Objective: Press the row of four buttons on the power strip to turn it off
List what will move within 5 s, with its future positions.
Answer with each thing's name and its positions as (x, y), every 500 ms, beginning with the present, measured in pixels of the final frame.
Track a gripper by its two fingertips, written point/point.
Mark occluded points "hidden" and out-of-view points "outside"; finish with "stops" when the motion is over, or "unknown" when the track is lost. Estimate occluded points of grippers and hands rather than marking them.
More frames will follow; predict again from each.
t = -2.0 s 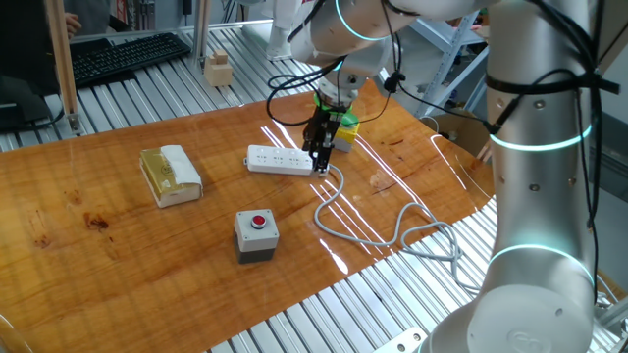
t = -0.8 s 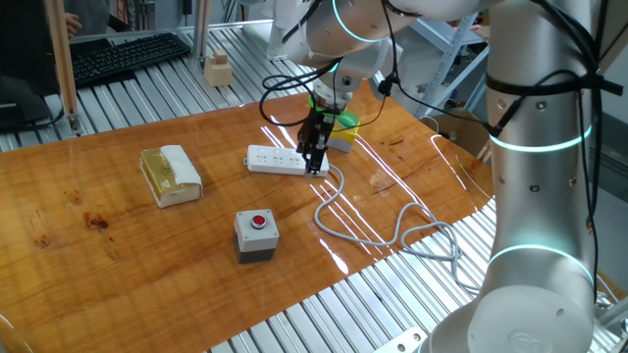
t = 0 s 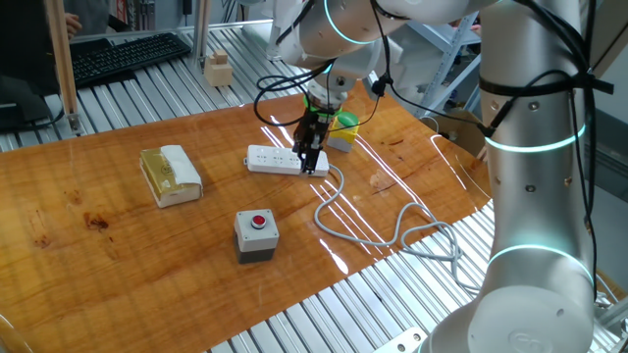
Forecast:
gripper: (296, 151)/(302, 177) (295, 153)/(301, 180) (294, 155)/(300, 182) (294, 154)/(300, 180) (294, 152)/(301, 178) (293, 150)/(300, 175) (290, 150)/(297, 175) (287, 151)/(293, 176) stops

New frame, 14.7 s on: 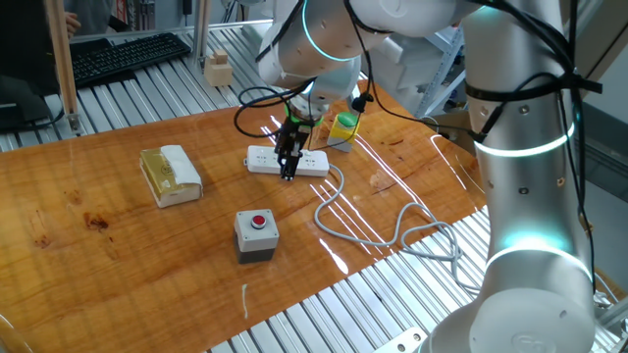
gripper: (278, 154)/(282, 182) (277, 153)/(283, 180) (276, 150)/(284, 176) (264, 149)/(282, 175) (255, 156)/(281, 171) (253, 162)/(279, 166) (254, 163)/(285, 161) (261, 161)/(290, 155) (266, 156)/(295, 151) (268, 152)/(298, 150) (261, 149)/(297, 148)

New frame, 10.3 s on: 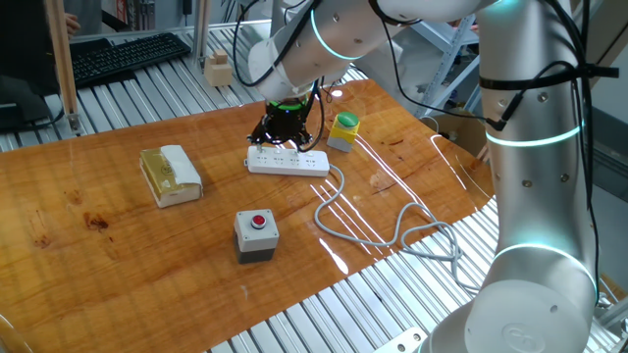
gripper: (260, 151)/(297, 149) (260, 148)/(298, 147) (261, 141)/(298, 145) (261, 135)/(294, 149) (265, 137)/(287, 159) (269, 140)/(279, 165) (270, 146)/(275, 172) (267, 149)/(270, 175) (264, 151)/(266, 178) stops

